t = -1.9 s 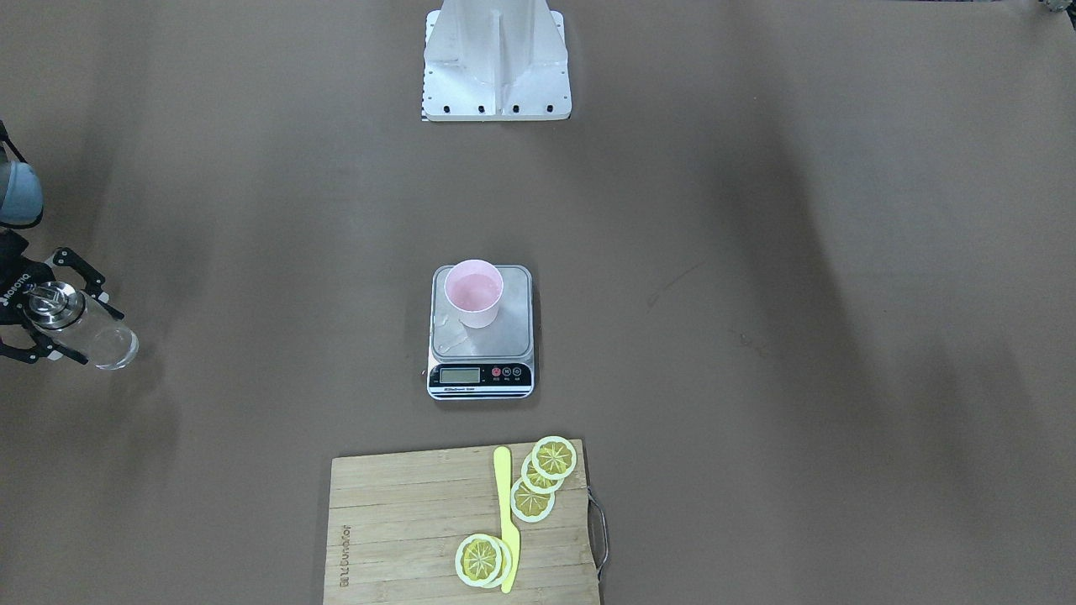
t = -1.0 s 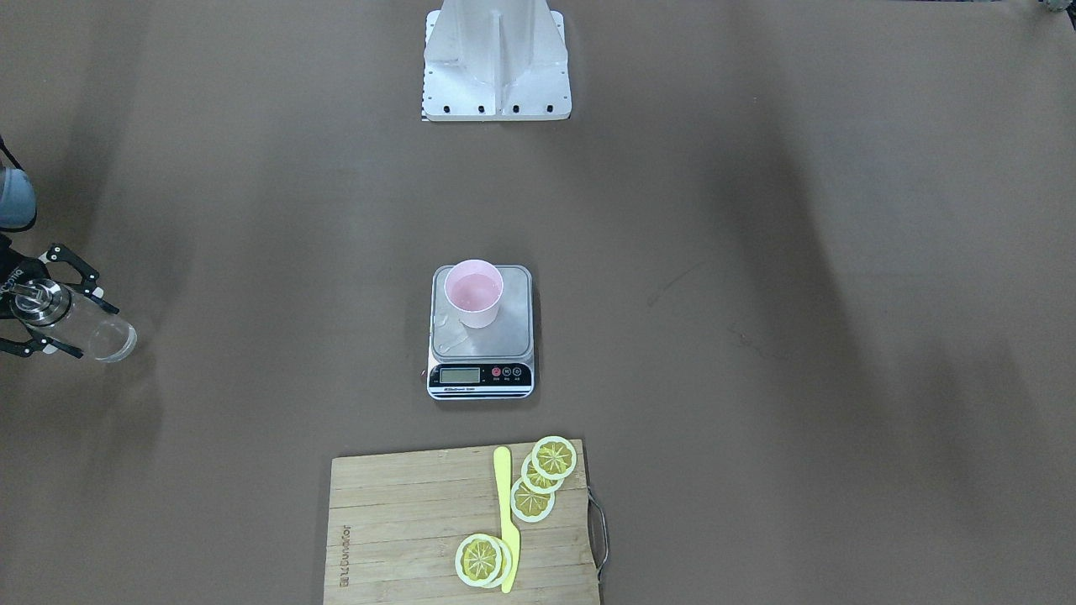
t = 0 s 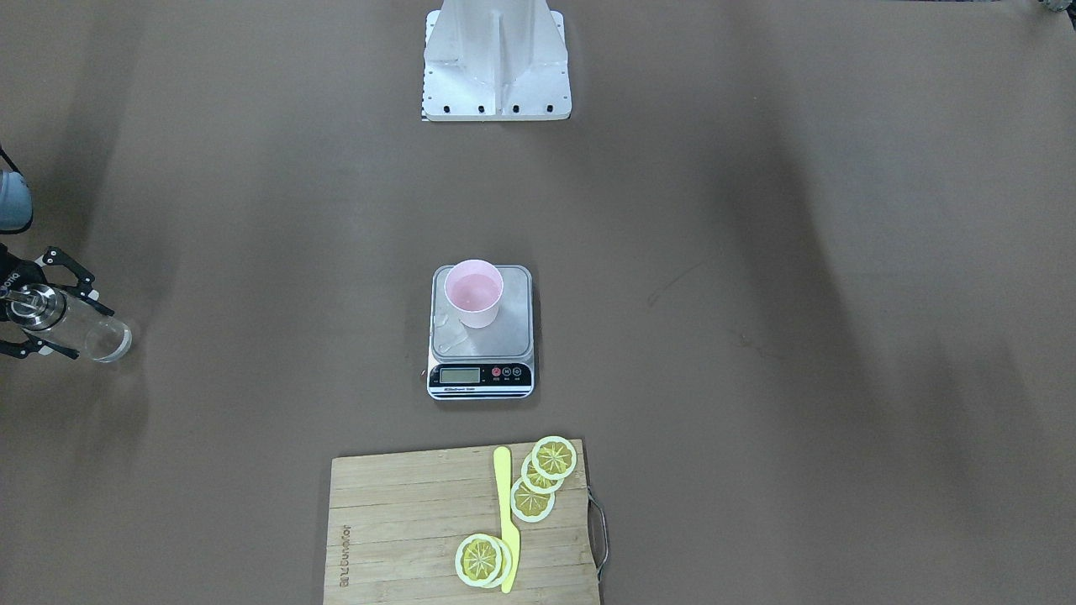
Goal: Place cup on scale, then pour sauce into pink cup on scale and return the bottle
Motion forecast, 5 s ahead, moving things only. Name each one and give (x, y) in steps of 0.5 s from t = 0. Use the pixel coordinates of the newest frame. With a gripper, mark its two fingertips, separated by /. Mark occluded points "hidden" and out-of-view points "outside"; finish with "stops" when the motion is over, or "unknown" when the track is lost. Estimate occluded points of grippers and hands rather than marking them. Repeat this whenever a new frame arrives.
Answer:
black two-finger gripper: (113, 314)/(76, 356) (112, 315)/(76, 357) (112, 314)/(74, 358) (111, 308)/(68, 356) (110, 301)/(63, 355) (98, 293)/(51, 350) (65, 280)/(27, 336) (32, 267)/(3, 323) outside outside outside

